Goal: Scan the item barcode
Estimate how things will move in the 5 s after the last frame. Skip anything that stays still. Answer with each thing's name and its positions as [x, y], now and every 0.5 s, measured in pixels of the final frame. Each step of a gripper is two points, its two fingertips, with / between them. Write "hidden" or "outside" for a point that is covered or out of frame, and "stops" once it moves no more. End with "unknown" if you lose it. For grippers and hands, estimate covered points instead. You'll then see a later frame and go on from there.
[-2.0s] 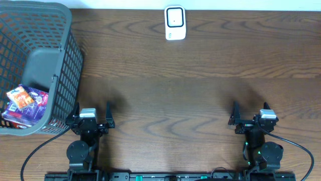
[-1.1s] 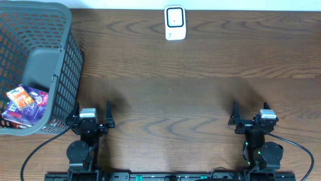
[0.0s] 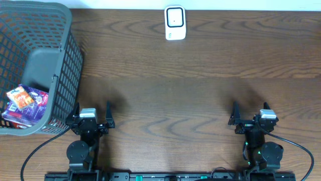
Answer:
small orange tissue pack: [21, 98] [21, 98] [21, 98] hidden hidden hidden [21, 98] [22, 98] [24, 98] [70, 58] [117, 46]
robot's left gripper: [79, 103]/[107, 103] [113, 101]/[134, 113] [103, 103]/[128, 130] [32, 48]/[67, 38] outside/[14, 64] [3, 102]/[24, 82] [10, 105]/[26, 90] [18, 107]/[30, 96] [26, 102]/[28, 100] [18, 36]/[20, 34] [141, 48]/[143, 47]

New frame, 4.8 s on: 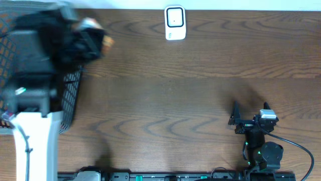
small orange tissue pack: [98, 35] [147, 62] [172, 79] [176, 86] stops
robot's left gripper: [106, 35]/[109, 35] [166, 65]/[168, 65] [163, 77]/[176, 76] [143, 45]/[159, 42] [10, 75]/[24, 58] [18, 105]/[28, 90] [25, 103]/[35, 90] [32, 98]/[32, 97] [21, 78]/[21, 77] [14, 89]/[28, 67] [24, 103]/[40, 88]

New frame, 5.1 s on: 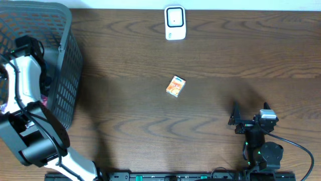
purple package: [26, 105] [26, 105] [27, 105] [27, 102] [26, 59] [62, 42] [128, 49] [168, 64] [183, 75] [193, 81] [193, 81]
robot's left gripper: [21, 106]/[37, 91] [10, 120]/[23, 101] [21, 124]/[32, 105] [25, 108]/[26, 106] [1, 65]/[3, 62] [50, 51]/[52, 49] [117, 51]/[120, 51] [158, 64]/[160, 64] [186, 72]/[192, 71] [171, 59]/[185, 54] [14, 70]/[24, 51]

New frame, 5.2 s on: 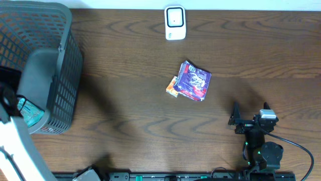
teal wipes packet: [26, 112] [26, 112] [23, 101] [19, 86] [52, 67] [148, 50] [164, 77] [163, 80] stops
robot's left gripper: outside/[6, 72] [18, 120]/[28, 103] [26, 122]/[34, 109] [30, 110]/[31, 108] [26, 47]/[27, 44] [154, 57]/[157, 57] [155, 76]/[162, 77] [134, 56]/[150, 54] [13, 79]/[26, 61] [14, 107]/[23, 89] [26, 123]/[34, 107]

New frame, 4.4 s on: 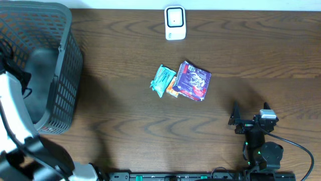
red snack bar: hidden hidden hidden hidden [39, 106] [40, 49] [143, 64] [142, 71] [141, 78] [139, 84] [139, 84]
robot's left gripper: [10, 104]/[20, 86] [25, 122]/[34, 106] [33, 130]/[40, 115] [36, 120]/[37, 119] [30, 104]/[31, 104] [43, 40]/[43, 39] [147, 54]/[148, 54] [152, 76]/[157, 76] [127, 73]/[152, 70] [98, 90]/[124, 82] [98, 90]/[124, 82]
robot's right gripper: [236, 102]/[263, 103] [236, 102]/[263, 103] [236, 102]/[263, 103] [236, 102]/[263, 103] [236, 102]/[263, 103] [236, 102]/[263, 103] [236, 102]/[263, 103] [236, 102]/[263, 103] [236, 102]/[263, 103] [237, 100]/[266, 101] [227, 103]/[246, 96]

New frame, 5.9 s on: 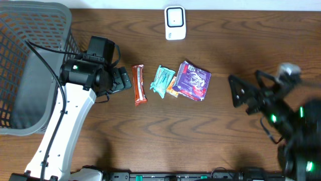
purple package: [193, 81] [193, 81] [193, 81] [193, 81] [193, 81] [187, 80] [190, 82] [189, 82] [203, 80] [219, 77] [231, 75]
robot's right gripper: [228, 76]/[252, 72] [206, 79]/[223, 84] [203, 84]/[216, 89] [202, 85]/[212, 90] [201, 83]/[209, 87] [197, 84]/[199, 85] [215, 73]/[215, 73] [202, 75]/[215, 77] [197, 86]/[197, 86] [240, 70]/[240, 70] [228, 77]/[229, 77]

